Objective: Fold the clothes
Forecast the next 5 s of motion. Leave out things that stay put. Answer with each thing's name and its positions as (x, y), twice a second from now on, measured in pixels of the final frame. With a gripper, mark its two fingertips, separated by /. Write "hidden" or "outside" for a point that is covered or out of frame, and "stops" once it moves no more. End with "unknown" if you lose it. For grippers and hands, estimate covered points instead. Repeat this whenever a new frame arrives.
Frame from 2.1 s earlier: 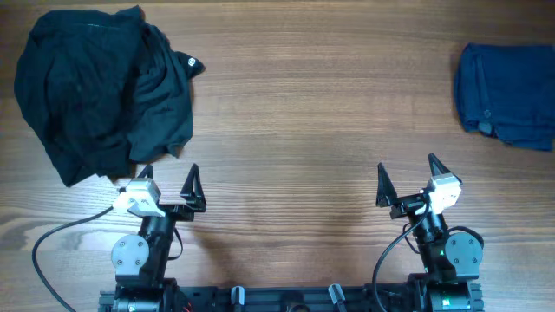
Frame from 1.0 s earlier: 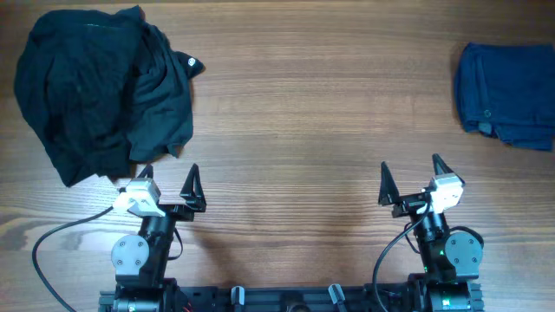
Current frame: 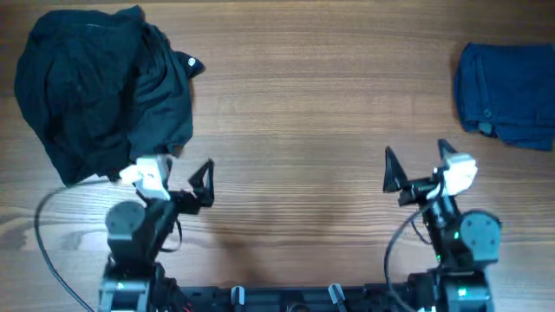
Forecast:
black shorts: (80, 94) (80, 94) (80, 94) (80, 94) (80, 83) (136, 73) (218, 66) (238, 70) (245, 83) (251, 120) (251, 120)
robot's left gripper: (172, 161)/(210, 163) (134, 107)/(182, 98) (69, 106)/(112, 84) (33, 91)/(67, 68) (61, 80)/(61, 80) (130, 1)/(130, 1) (205, 15)/(205, 14) (227, 11)/(227, 11) (203, 31)/(219, 26) (198, 34)/(217, 29) (194, 37)/(215, 31)
robot's right gripper: (390, 148)/(438, 140) (367, 78)/(408, 69) (360, 81)/(398, 74) (360, 91)/(397, 83) (362, 86)/(396, 77) (362, 81)/(396, 72) (343, 60)/(364, 69) (278, 40)/(285, 55) (305, 26)/(305, 26) (332, 32)/(332, 34) (334, 66)/(349, 75)

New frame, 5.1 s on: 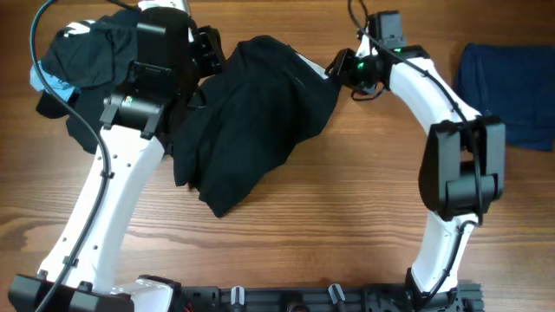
black shorts: (251, 120) (252, 120) (288, 114) (303, 116) (300, 130) (305, 148) (309, 166) (310, 170) (285, 129) (254, 77) (251, 59)
robot's left gripper: (195, 40)/(217, 34) (190, 45)/(211, 39) (186, 22)/(210, 17) (222, 19)/(247, 16) (242, 8)/(271, 10) (227, 32)/(246, 39) (250, 51)/(263, 65) (283, 68)/(289, 76) (252, 1)/(252, 1) outside outside
robot's right gripper: (329, 72)/(345, 81) (338, 90)/(339, 90) (379, 22)/(379, 22) (356, 38)/(357, 38) (336, 80)/(336, 80) (336, 83)/(336, 82) (331, 83)/(331, 82) (331, 83)/(331, 82) (328, 79)/(378, 57) (296, 81)/(339, 78) (210, 96)/(243, 97)

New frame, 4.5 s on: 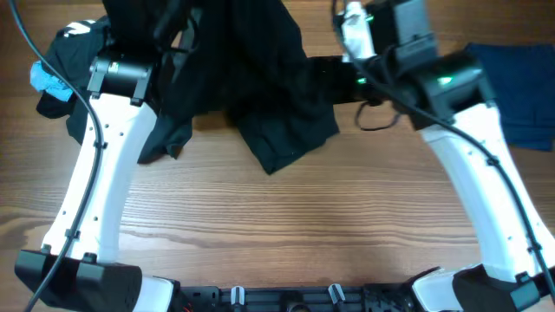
black shorts: (251, 74) (251, 58) (259, 60) (269, 64) (278, 69) (263, 73) (246, 78) (260, 100) (278, 133) (299, 162) (299, 172)
robot's left gripper: outside outside outside outside outside outside outside outside (130, 29)/(130, 29) (148, 82)/(148, 82) (173, 70)/(173, 70)
robot's right gripper: (290, 82)/(331, 79) (203, 97)/(237, 98) (188, 92)/(219, 101) (169, 89)/(198, 98) (180, 97)/(198, 104) (242, 123)/(242, 123) (336, 76)/(336, 76) (423, 48)/(423, 48) (472, 79)/(472, 79) (484, 138)/(485, 138) (436, 94)/(436, 94)

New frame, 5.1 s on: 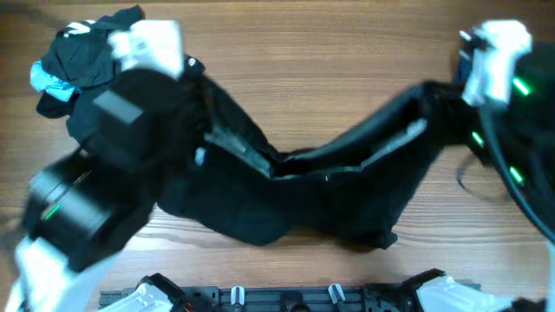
black shorts: (299, 173) (294, 130) (291, 103) (293, 101) (293, 101) (296, 102) (309, 109) (322, 116) (327, 118) stops
robot's left gripper: (186, 60)/(186, 60) outside outside outside (190, 64)/(236, 63) (202, 111)/(245, 110) (202, 127)/(244, 125) (207, 127)/(240, 125) (208, 127)/(239, 124) (208, 91)/(220, 88) (234, 34)/(243, 35)
robot's right gripper: (425, 82)/(426, 82) (410, 12)/(410, 12) outside outside (367, 57)/(411, 64) (349, 107)/(390, 117) (346, 146)/(380, 156) (416, 156)/(416, 156) (407, 138)/(447, 154) (347, 129)/(371, 134) (313, 144)/(313, 144)

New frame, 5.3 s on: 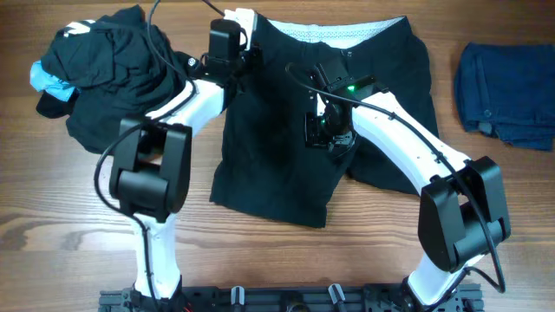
black shorts: (327, 118) (327, 118) (327, 115) (328, 102) (331, 98) (333, 95) (334, 94) (332, 95) (323, 89) stops
robot's left gripper: (255, 43)/(258, 43) (268, 61)/(269, 62) (247, 75)/(248, 75) (237, 104)/(237, 104) (242, 133)/(242, 133) (232, 108)/(234, 107) (230, 66)/(236, 68) (226, 89)/(227, 89) (217, 122)/(217, 122) (226, 133)/(226, 133) (223, 151)/(223, 151)
robot's right gripper: (315, 143)/(315, 143) (322, 169)/(323, 169) (325, 170)/(325, 170) (362, 116)/(364, 117) (385, 69)/(389, 69) (382, 49)/(411, 52) (317, 124)/(345, 127) (320, 155)/(345, 161) (333, 126)/(359, 137) (359, 119)/(391, 124) (374, 104)/(407, 112)

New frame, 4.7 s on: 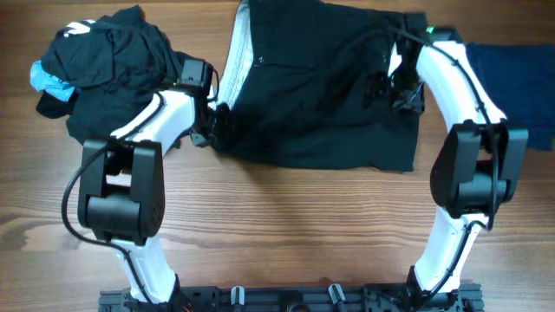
black shorts: (321, 85) (318, 91) (317, 94) (317, 94) (317, 94) (317, 94) (316, 95) (306, 99) (302, 101) (299, 102) (285, 112)
robot's left gripper: (229, 139)/(229, 139) (216, 139)/(216, 139) (222, 132)/(222, 132) (240, 130)/(242, 130) (212, 137)/(227, 136) (221, 154)/(234, 153) (226, 160)/(226, 160) (203, 126)/(203, 126) (193, 122)/(193, 122) (193, 127)/(193, 127) (182, 141)/(182, 141)
robot's right gripper: (366, 105)/(399, 111) (381, 104)/(412, 113) (397, 109)/(436, 119) (383, 147)/(417, 160) (384, 147)/(419, 160) (384, 147)/(419, 159) (384, 146)/(418, 159) (384, 152)/(418, 167) (376, 177)/(403, 190) (375, 196)/(376, 196) (391, 178)/(391, 178)

